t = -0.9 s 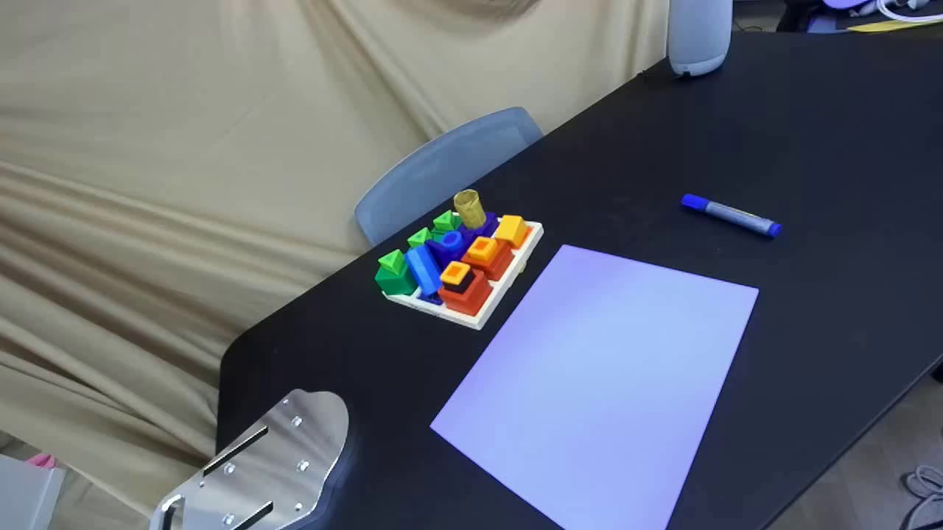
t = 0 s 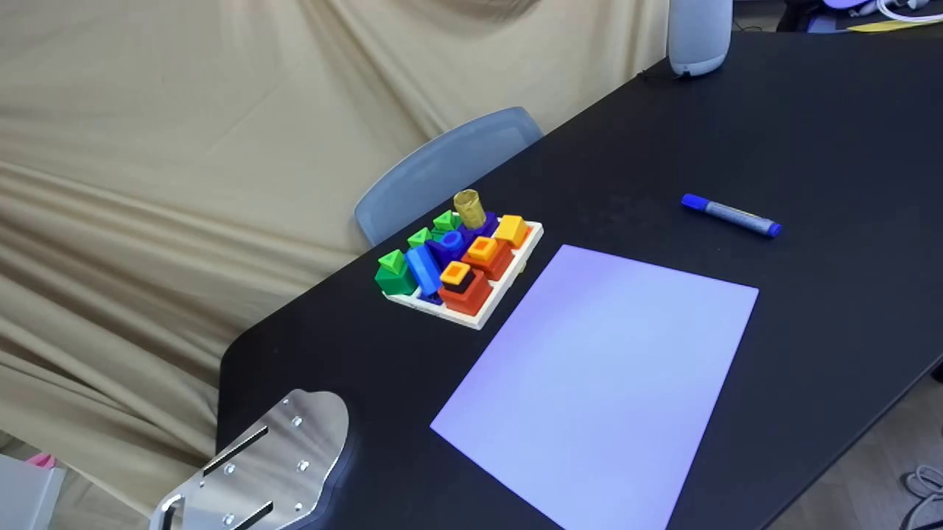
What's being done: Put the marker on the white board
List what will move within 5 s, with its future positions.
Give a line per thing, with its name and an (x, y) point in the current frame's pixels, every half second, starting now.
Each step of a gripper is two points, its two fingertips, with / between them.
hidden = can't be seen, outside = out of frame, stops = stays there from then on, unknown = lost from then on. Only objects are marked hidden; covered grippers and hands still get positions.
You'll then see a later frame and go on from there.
blue-capped marker: (731, 215) (731, 215) (731, 215) (731, 215) (731, 215) (730, 215) (725, 211) (720, 208) (711, 208) (676, 234) (640, 260)
black robot gripper: outside outside (674, 124)/(734, 86) (674, 163)/(728, 126) (683, 188)/(734, 154) (691, 212)/(739, 180) (692, 209)/(726, 184) (693, 206)/(713, 189) (689, 207)/(697, 196) (654, 234)/(660, 223) (618, 262)/(623, 249)

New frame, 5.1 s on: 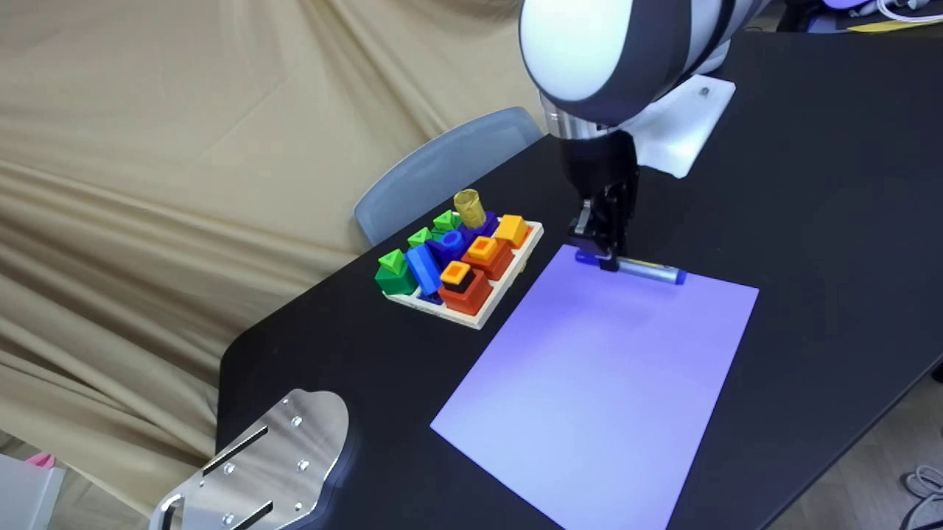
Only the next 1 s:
black robot gripper: (609, 269)/(613, 256) (606, 283)/(615, 258) (604, 296)/(617, 259)

